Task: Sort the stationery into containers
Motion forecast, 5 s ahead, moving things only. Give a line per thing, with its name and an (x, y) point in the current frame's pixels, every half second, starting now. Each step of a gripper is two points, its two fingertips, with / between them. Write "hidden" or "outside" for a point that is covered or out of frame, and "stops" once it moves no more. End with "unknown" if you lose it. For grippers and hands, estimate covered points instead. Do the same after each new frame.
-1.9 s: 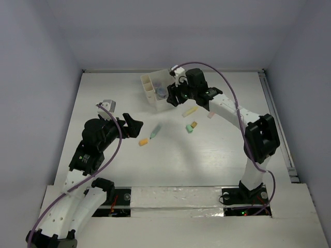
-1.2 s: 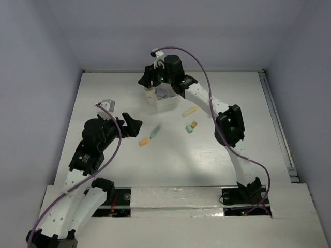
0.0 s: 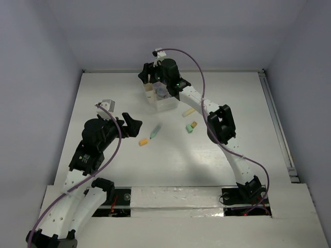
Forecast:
robot's left gripper: (124, 120)/(141, 121) (123, 120)/(141, 121) (135, 120)/(150, 122) (177, 121)/(192, 127) (192, 120)/(202, 129) (192, 122)/(201, 130) (195, 123)/(196, 125) (195, 96)/(197, 97) (135, 62)/(138, 62) (141, 75)/(144, 74) (143, 76)/(146, 76)
robot's right gripper: (138, 76)/(147, 73) (142, 78)/(151, 75) (186, 98)/(193, 98) (214, 121)/(223, 122) (218, 128)/(228, 129) (217, 128)/(226, 130) (215, 129)/(224, 130) (212, 131)/(221, 131) (209, 132)/(218, 132) stops

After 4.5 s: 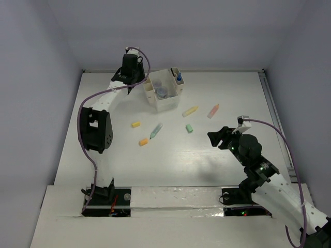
yellow highlighter: (190, 111) (190, 111) (190, 111) (190, 111) (190, 111) (190, 111) (190, 111) (191, 110) (194, 108) (186, 101) (158, 103)
robot's left gripper: (141, 75)/(144, 74) (143, 76)/(146, 76) (141, 76)/(150, 76) (128, 65)/(146, 64) (119, 114)/(137, 115) (118, 117)/(136, 121) (123, 119)/(140, 125) (123, 119)/(141, 125) (123, 119)/(141, 124) (134, 120)/(150, 127) (141, 121)/(154, 126)
robot's right gripper: (208, 132)/(216, 132) (208, 132)/(216, 132) (207, 133)/(216, 133) (198, 140)/(208, 139) (190, 131)/(202, 130) (191, 113)/(201, 114) (186, 109)/(198, 112) (188, 108)/(197, 109) (193, 109)/(197, 109) (186, 94)/(190, 95) (151, 105)/(154, 105)

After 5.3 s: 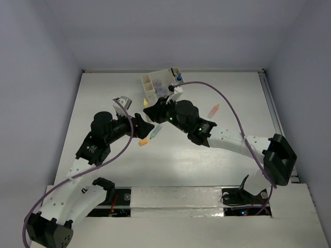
yellow highlighter: (147, 110) (142, 112) (141, 113) (130, 111) (116, 109) (115, 110) (115, 110) (115, 111) (115, 111) (117, 111) (130, 114)
yellow highlighter cap: hidden hidden hidden (136, 124) hidden (136, 124) (136, 124) (134, 124) hidden hidden (144, 131)
robot's left gripper: (141, 120)/(153, 125) (144, 120)/(148, 122) (142, 121)/(144, 122) (133, 118)/(135, 118) (118, 115)/(121, 116) (119, 116)/(122, 116) (120, 116)/(122, 117) (120, 116)/(122, 117) (120, 116)/(122, 117) (120, 116)/(123, 117) (135, 121)/(137, 122)
robot's right gripper: (144, 109)/(147, 108) (138, 113)/(141, 112) (137, 114)/(140, 113) (138, 118)/(146, 113) (133, 126)/(144, 123) (131, 127)/(142, 125) (129, 125)/(139, 125) (126, 122)/(135, 121) (127, 124)/(135, 122) (137, 128)/(142, 124) (140, 134)/(150, 127)

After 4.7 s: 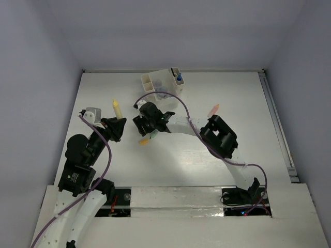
yellow highlighter: (117, 111) (132, 115) (137, 119) (135, 120) (135, 121) (134, 122) (134, 122) (134, 121) (134, 119) stops
yellow highlighter cap: hidden (144, 130) (144, 130) hidden hidden hidden (143, 131) (143, 131) hidden hidden (148, 84)
robot's left gripper: (123, 117)/(125, 117) (141, 125)/(142, 126) (141, 126)/(143, 127) (141, 127)/(142, 129) (140, 127)/(141, 129) (139, 127)/(141, 129) (139, 127)/(141, 129) (139, 127)/(141, 129) (140, 125)/(141, 127) (138, 123)/(139, 124) (139, 125)/(141, 126)
robot's right gripper: (140, 132)/(148, 126) (139, 135)/(151, 128) (140, 133)/(151, 129) (137, 128)/(144, 126) (137, 128)/(147, 125) (137, 131)/(143, 129) (139, 130)/(146, 127) (138, 130)/(145, 126) (140, 128)/(143, 127) (145, 101)/(149, 100) (144, 84)/(147, 83)

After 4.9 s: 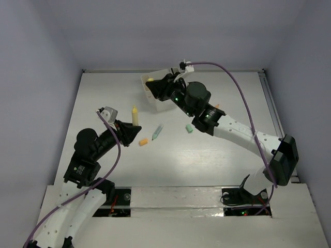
yellow highlighter: (135, 117) (136, 116) (135, 115) (134, 116) (134, 117) (135, 117) (141, 118) (146, 115) (148, 104) (145, 80) (143, 79)
yellow highlighter cap: (151, 82) (137, 93) (134, 96) (132, 102) (133, 105) (136, 106) (144, 107) (150, 106) (151, 93) (145, 67) (140, 66)
robot's left gripper: (139, 125)/(141, 126) (139, 125)/(141, 126) (139, 124)/(141, 125) (137, 124)/(139, 125) (136, 126)/(138, 127) (136, 126)/(138, 127) (141, 129)/(143, 129) (144, 125)/(146, 125) (139, 110)/(149, 113) (117, 118)/(136, 123) (112, 118)/(131, 122)
robot's right gripper: (147, 82)/(150, 81) (133, 92)/(136, 91) (130, 96)/(133, 95) (128, 102)/(131, 100) (128, 107)/(131, 106) (130, 109)/(133, 108) (140, 113)/(142, 112) (144, 110)/(146, 110) (145, 93)/(148, 93) (142, 67)/(145, 67) (139, 65)/(143, 64)

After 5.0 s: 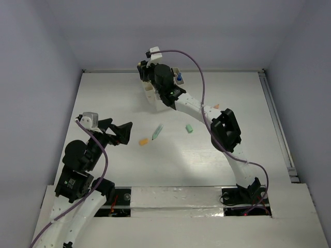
yellow highlighter: (143, 79) hidden hidden (147, 88) stops
yellow highlighter cap: (140, 66) (145, 66) (145, 70) hidden (145, 83) stops
orange highlighter: (213, 111) (213, 111) (213, 111) (213, 111) (213, 111) (213, 111) hidden (213, 109) (208, 108) (173, 106) (146, 112)
robot's left gripper: (112, 118)/(131, 122) (112, 118)/(131, 122) (111, 118)/(130, 121) (110, 118)/(130, 121) (111, 118)/(130, 122) (112, 119)/(131, 124) (113, 120)/(131, 125) (113, 120)/(132, 125) (121, 121)/(138, 127) (136, 123)/(148, 129) (135, 122)/(145, 126)
robot's right gripper: (139, 65)/(143, 64) (144, 66)/(147, 65) (143, 74)/(147, 72) (145, 77)/(154, 74) (201, 91)/(203, 92) (211, 114)/(223, 119) (208, 109)/(218, 112) (210, 108)/(218, 110) (213, 110)/(216, 111) (166, 102)/(170, 102) (142, 110)/(145, 110)

